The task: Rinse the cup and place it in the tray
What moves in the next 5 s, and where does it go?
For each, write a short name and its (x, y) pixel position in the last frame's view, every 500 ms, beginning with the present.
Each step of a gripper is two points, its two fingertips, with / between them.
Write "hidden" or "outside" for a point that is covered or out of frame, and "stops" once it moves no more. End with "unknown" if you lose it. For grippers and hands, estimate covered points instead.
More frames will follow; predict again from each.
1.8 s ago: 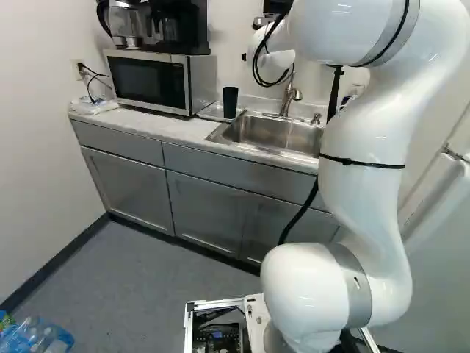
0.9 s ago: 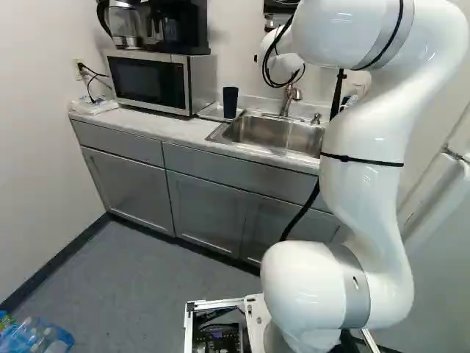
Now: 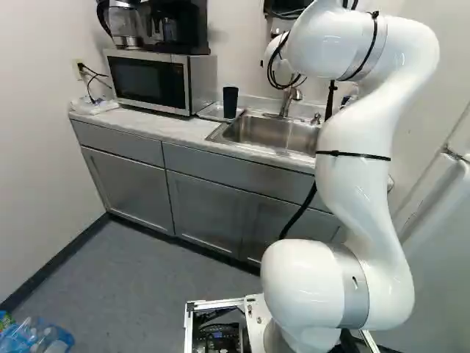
black robot gripper: (264, 63)/(298, 65) (265, 65)/(299, 67) (265, 66)/(300, 68) (264, 67)/(300, 69) (264, 69)/(301, 71) (264, 71)/(303, 73) (267, 70)/(307, 73) (270, 70)/(311, 72) (273, 69)/(315, 72) (275, 70)/(319, 73) (276, 76)/(322, 78)

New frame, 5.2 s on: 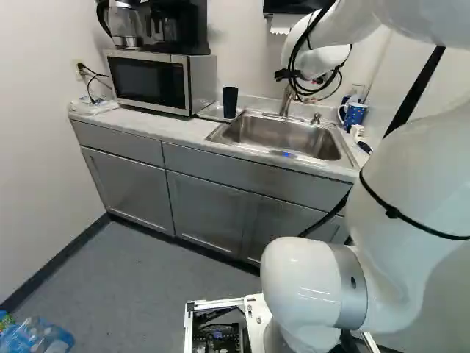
black robot gripper: (277, 79)/(322, 81) (276, 98)/(322, 99) (275, 112)/(321, 111) stops

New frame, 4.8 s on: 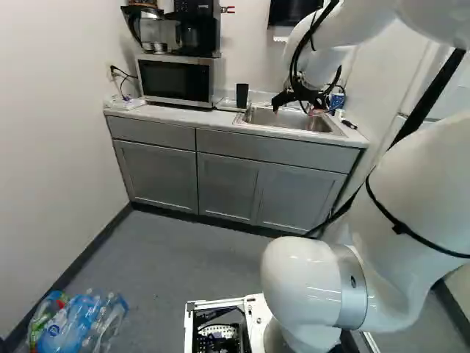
black robot gripper: (275, 113)/(321, 113) (275, 113)/(321, 113) (275, 113)/(321, 113) (274, 115)/(319, 115) (270, 120)/(315, 122) (263, 128)/(308, 130) (255, 135)/(301, 139) (248, 143)/(294, 148) (243, 152)/(290, 156) (241, 157)/(289, 162) (240, 159)/(288, 164)

